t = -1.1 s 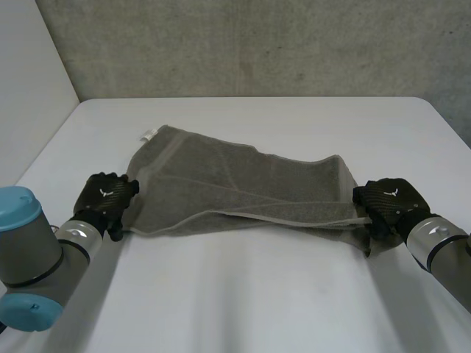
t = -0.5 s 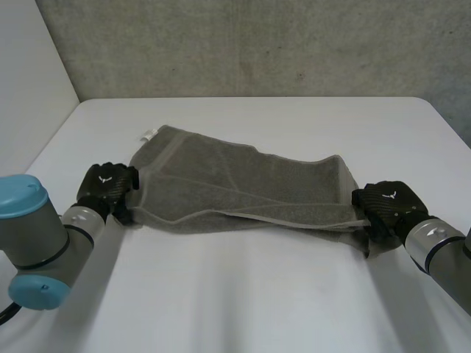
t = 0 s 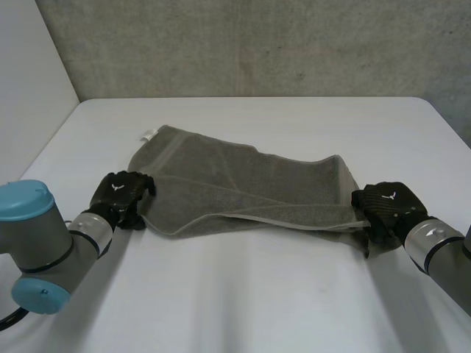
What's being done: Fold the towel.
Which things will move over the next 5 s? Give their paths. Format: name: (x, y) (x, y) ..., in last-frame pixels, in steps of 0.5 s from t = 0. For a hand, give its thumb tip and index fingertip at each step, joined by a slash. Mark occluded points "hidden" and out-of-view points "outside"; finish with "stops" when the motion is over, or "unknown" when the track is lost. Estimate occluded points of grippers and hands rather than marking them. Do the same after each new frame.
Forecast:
grey towel: (241, 189) (243, 188) (251, 137) (262, 74) (264, 87) (255, 190) (255, 190) (257, 197) (261, 209) (265, 207) (263, 200)
left hand: (140, 225)/(152, 190) (136, 221)/(143, 191) outside outside outside (120, 177)/(131, 147) (118, 179)/(130, 148) (111, 198)/(125, 165) (99, 227)/(118, 192) (120, 203)/(136, 171) (147, 177)/(164, 139)
right hand: (372, 235)/(355, 201) (374, 232)/(357, 199) outside outside outside (369, 223)/(346, 193) (375, 236)/(351, 201) (401, 237)/(376, 205) (439, 230)/(415, 208) (426, 205)/(403, 180) (401, 178)/(385, 138)

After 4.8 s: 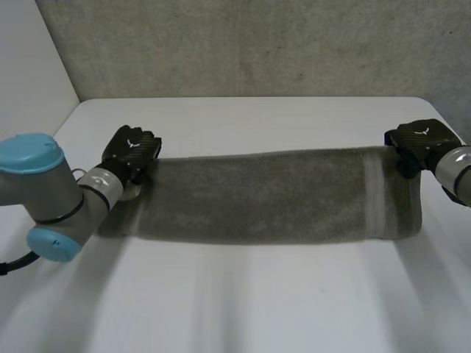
grey towel: (265, 197) (259, 204) (259, 204) (259, 204) (270, 205) (285, 207) (251, 208) (251, 208) (251, 208) (266, 210) (258, 215)
left hand: (146, 175)/(158, 148) (148, 179)/(172, 126) (147, 187)/(166, 126) (145, 194)/(159, 126) (143, 194)/(154, 121) (141, 187)/(152, 112) (146, 192)/(159, 117) (158, 195)/(173, 118) (180, 203)/(199, 129) (178, 203)/(197, 127) (181, 185)/(194, 107)
right hand: (404, 171)/(388, 141) (395, 189)/(380, 134) (396, 202)/(379, 156) (396, 214)/(379, 179) (403, 195)/(385, 166) (372, 159)/(354, 131) (214, 224)/(189, 195) (262, 201)/(226, 138) (336, 238)/(318, 210) (354, 234)/(339, 204) (310, 217)/(287, 163)

